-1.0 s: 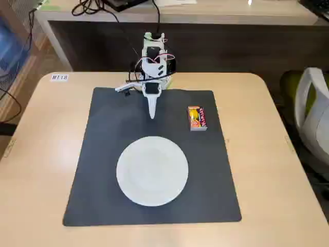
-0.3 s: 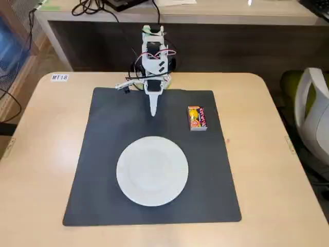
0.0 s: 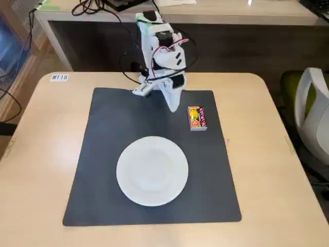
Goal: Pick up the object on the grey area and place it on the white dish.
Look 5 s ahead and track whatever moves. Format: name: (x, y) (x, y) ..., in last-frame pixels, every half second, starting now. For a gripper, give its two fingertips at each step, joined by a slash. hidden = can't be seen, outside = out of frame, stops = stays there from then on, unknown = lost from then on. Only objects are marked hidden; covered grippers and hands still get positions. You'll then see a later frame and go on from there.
colorful candy box: (197, 118) (197, 118) (197, 118) (197, 118) (197, 118) (194, 125) (178, 142) (162, 160) (152, 171) stops
gripper: (174, 111)/(174, 111) (195, 110)/(195, 110) (193, 110)/(209, 110) (189, 114)/(207, 115) (190, 118)/(200, 119) (190, 125)/(202, 127) (168, 139)/(178, 146) (153, 153)/(159, 163) (150, 164)/(154, 178) (148, 154)/(148, 171) (144, 107)/(144, 107)

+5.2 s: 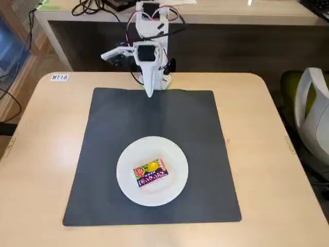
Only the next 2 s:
gripper: (149, 98)/(149, 98) (153, 116)/(153, 116) stops

